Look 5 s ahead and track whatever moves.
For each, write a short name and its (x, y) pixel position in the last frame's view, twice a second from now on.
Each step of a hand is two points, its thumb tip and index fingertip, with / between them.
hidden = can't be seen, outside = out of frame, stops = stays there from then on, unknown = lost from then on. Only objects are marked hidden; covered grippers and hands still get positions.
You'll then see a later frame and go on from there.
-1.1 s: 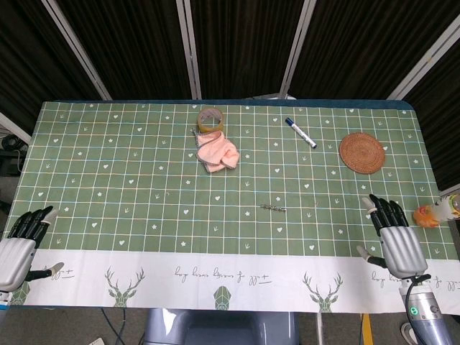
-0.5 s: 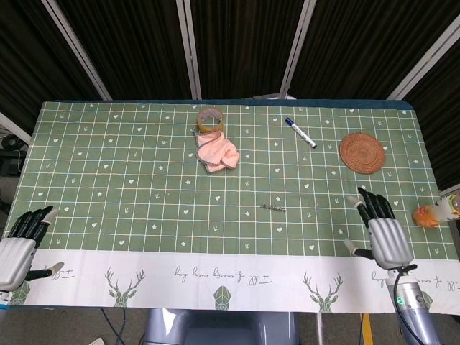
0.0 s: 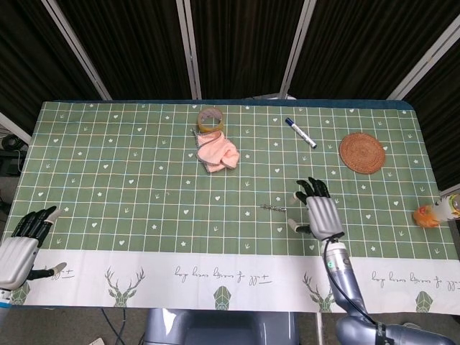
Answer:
small metal chain: (273, 208) (273, 208) (273, 208) (273, 208) (273, 208) (276, 201) (288, 185) (305, 184) (312, 190) (311, 194) (313, 194)
right robot hand: (289, 220)/(292, 201) (276, 211)/(276, 199) (269, 210)/(269, 201) (265, 211)/(265, 203) (263, 210)/(264, 204) (267, 201)/(269, 197) (281, 185)/(284, 180) (300, 182)/(302, 177) (308, 188)/(310, 183) (307, 192)/(309, 187) (309, 191)/(311, 187)

